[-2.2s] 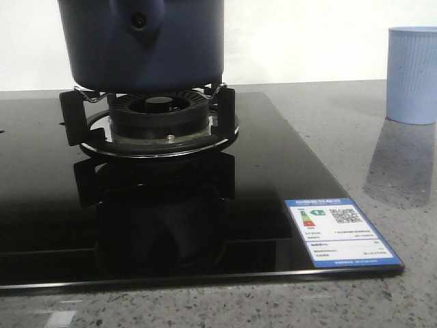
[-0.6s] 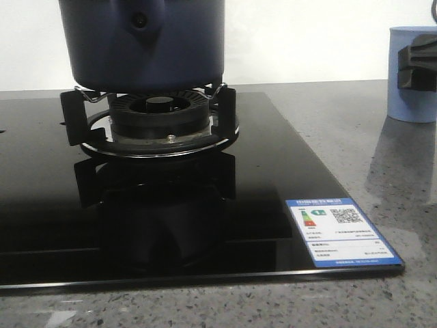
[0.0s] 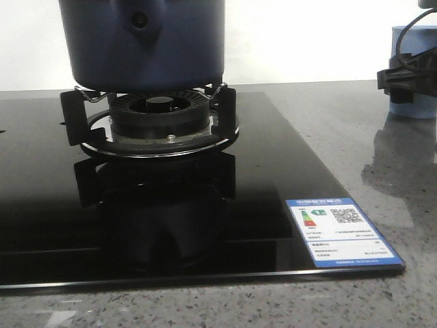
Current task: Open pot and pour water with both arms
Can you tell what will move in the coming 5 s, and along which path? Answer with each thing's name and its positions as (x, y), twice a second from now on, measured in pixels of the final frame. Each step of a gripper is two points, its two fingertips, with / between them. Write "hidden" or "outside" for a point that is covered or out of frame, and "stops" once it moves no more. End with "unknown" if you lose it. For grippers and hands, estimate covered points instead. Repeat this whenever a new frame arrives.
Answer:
light blue ribbed cup: (415, 72) (412, 70) (383, 33) (359, 4) hidden hidden hidden hidden hidden hidden hidden

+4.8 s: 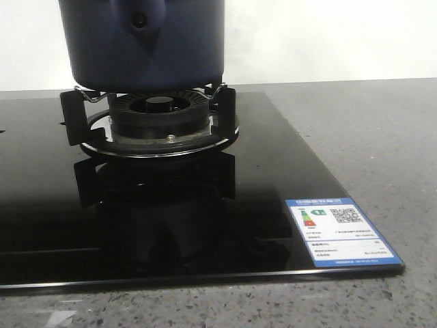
light blue ribbed cup: hidden hidden hidden hidden (432, 10) (428, 46) (419, 67) (420, 53) (418, 62) (415, 69) (417, 75)
right black gripper: outside outside outside outside outside (399, 59)/(436, 56) (385, 87)/(430, 81) (386, 74)/(430, 68) (384, 80)/(428, 75) (378, 88)/(425, 81) (389, 82)/(432, 77)

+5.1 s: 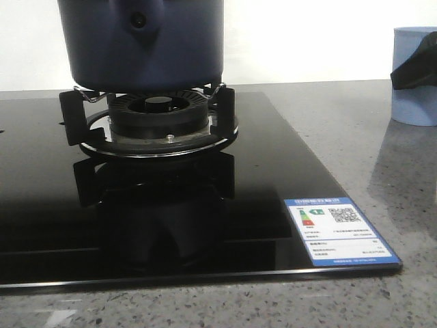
right black gripper: (392, 81)/(434, 75) (415, 74)/(436, 70) outside outside outside outside outside outside outside outside outside

